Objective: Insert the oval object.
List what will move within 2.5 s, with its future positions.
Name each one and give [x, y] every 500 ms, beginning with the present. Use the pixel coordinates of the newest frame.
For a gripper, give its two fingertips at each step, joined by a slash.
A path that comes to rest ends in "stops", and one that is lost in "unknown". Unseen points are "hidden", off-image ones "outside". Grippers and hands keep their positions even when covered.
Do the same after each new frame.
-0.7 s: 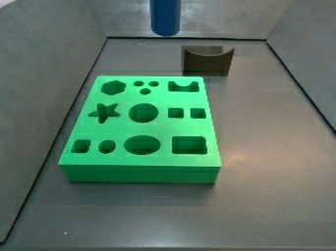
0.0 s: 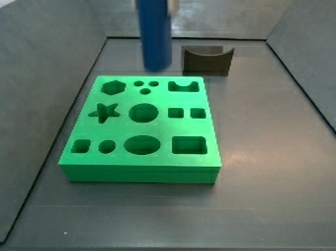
blue oval peg: [155, 26] [141, 75] [138, 104] [138, 119] [139, 127] [141, 134]
robot gripper: [173, 16]/[138, 13] [156, 75]/[129, 59] [148, 109]/[132, 89] [142, 124]/[136, 102] [141, 133]/[141, 111] [139, 143]/[146, 119]

